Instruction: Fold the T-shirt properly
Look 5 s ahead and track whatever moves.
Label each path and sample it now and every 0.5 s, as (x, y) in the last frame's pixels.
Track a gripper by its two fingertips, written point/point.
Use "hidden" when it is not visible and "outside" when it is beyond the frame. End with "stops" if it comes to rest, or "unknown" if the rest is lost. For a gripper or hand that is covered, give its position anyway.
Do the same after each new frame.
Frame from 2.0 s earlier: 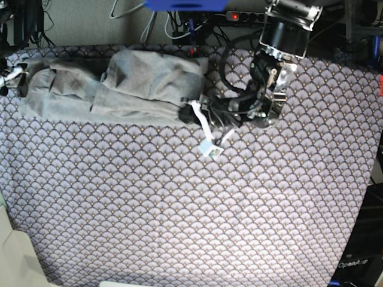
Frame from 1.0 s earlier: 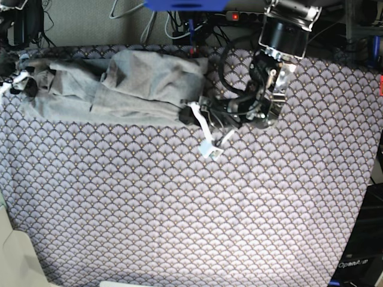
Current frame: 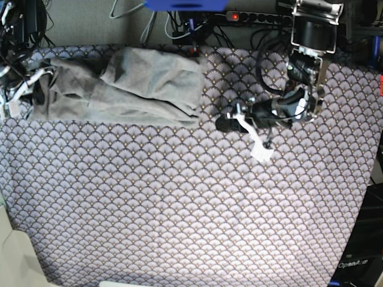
grey T-shirt: (124, 89) (130, 90) (142, 90) (150, 90) (157, 89) (159, 89) stops
robot's left gripper: (217, 129)/(216, 128) (219, 125)/(218, 125) (224, 122)/(224, 122) (226, 118)/(226, 118) (221, 118)/(221, 118) (223, 118)/(223, 118) (223, 117)/(223, 117) (227, 114)/(227, 114) (227, 114)/(227, 114) (215, 115)/(215, 114) (190, 107)/(190, 107)
robot's right gripper: (43, 101)/(41, 101) (67, 111)/(64, 112) (107, 114)/(104, 115) (158, 98)/(156, 101) (187, 96)/(185, 99) (200, 97)/(198, 100) (216, 84)/(209, 95) (182, 115)/(179, 119) (154, 111)/(152, 115) (167, 92)/(165, 95) (155, 112)/(153, 116)

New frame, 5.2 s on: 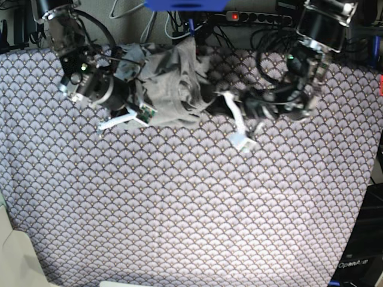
robot's left gripper: (205, 109)/(205, 109) (228, 114)/(228, 114) (212, 120)/(212, 120) (216, 131)/(202, 121) (216, 131)/(203, 119) (207, 124)/(194, 114) (199, 117)/(187, 106) (204, 113)/(191, 103) (197, 113)/(196, 113) (191, 132)/(190, 131) (203, 139)/(202, 138)
robot's right gripper: (151, 109)/(149, 112) (140, 117)/(137, 121) (85, 143)/(82, 146) (40, 141)/(36, 143) (50, 134)/(46, 136) (52, 134)/(49, 136) (62, 134)/(58, 136) (62, 136)/(59, 138) (66, 137)/(63, 139) (68, 138)/(64, 139) (71, 137)/(67, 139)

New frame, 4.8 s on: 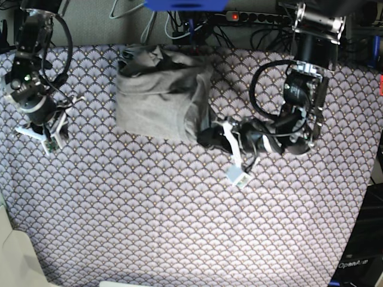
grey T-shirt: (163, 94) (163, 93) (162, 92) (162, 92) (162, 91) (159, 89) (157, 89) stops
robot's left gripper: (200, 141)/(199, 140) (204, 132)/(203, 131) (200, 130)/(194, 124) (224, 143)/(208, 129) (248, 134)/(231, 123) (247, 131)/(230, 120) (239, 152)/(222, 138) (185, 147)/(167, 134) (189, 130)/(169, 118) (184, 132)/(164, 116) (185, 132)/(164, 116)
robot's right gripper: (68, 136)/(64, 138) (73, 137)/(70, 139) (91, 127)/(87, 129) (102, 114)/(99, 116) (129, 88)/(125, 90) (120, 77)/(116, 79) (120, 85)/(116, 87) (127, 86)/(123, 88) (136, 86)/(133, 89) (148, 72)/(144, 75) (148, 56)/(144, 59)

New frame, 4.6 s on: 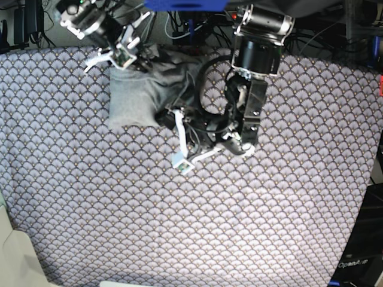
grey T-shirt: (156, 87) (157, 88) (158, 89) (155, 90) (150, 92) (147, 94) (148, 95) (150, 97) (151, 97) (151, 97) (147, 101)
robot's left gripper: (184, 132)/(164, 116) (185, 133)/(164, 116) (204, 138)/(183, 121) (236, 121)/(214, 105) (209, 108)/(188, 92) (182, 113)/(160, 99) (200, 152)/(176, 142) (237, 140)/(232, 138) (219, 104)/(219, 104) (218, 84)/(218, 84) (194, 71)/(194, 70)
robot's right gripper: (151, 66)/(147, 69) (140, 59)/(137, 62) (104, 66)/(100, 69) (102, 68)/(98, 70) (103, 76)/(100, 79) (115, 73)/(111, 75) (126, 63)/(122, 65) (115, 59)/(112, 61) (100, 75)/(96, 76) stops

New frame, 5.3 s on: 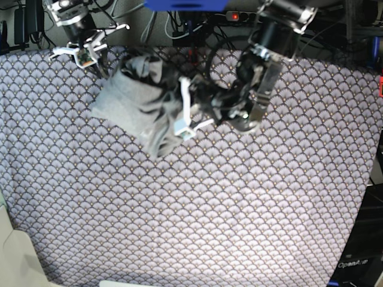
grey T-shirt: (142, 105) (139, 114) (138, 117) (138, 117) (141, 120) (141, 120) (136, 118) (132, 117) stops
robot's left gripper: (178, 87)/(178, 87) (190, 153)/(190, 153) (252, 133)/(252, 133) (260, 109)/(260, 109) (227, 113)/(227, 113) (190, 123)/(190, 123) (179, 143)/(178, 143) (148, 153)/(148, 153) (175, 172)/(175, 172) (215, 140)/(215, 140) (228, 135)/(228, 135)
robot's right gripper: (107, 74)/(103, 76) (112, 69)/(108, 71) (105, 98)/(101, 100) (145, 108)/(141, 110) (160, 102)/(157, 104) (161, 102)/(158, 104) (161, 98)/(158, 101) (158, 101)/(154, 103) (134, 116)/(130, 119) (132, 131)/(129, 133) (147, 137)/(144, 139)

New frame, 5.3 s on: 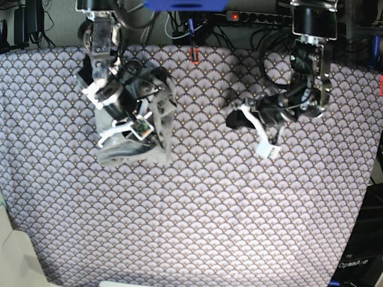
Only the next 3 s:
robot's left gripper: (227, 125)/(227, 125) (240, 118)/(240, 118) (262, 118)/(262, 118) (296, 88)/(296, 88) (262, 28)/(262, 28) outside outside
robot's right gripper: (158, 140)/(155, 142) (153, 180)/(151, 182) (96, 172)/(94, 174) (12, 84)/(9, 84) outside outside outside

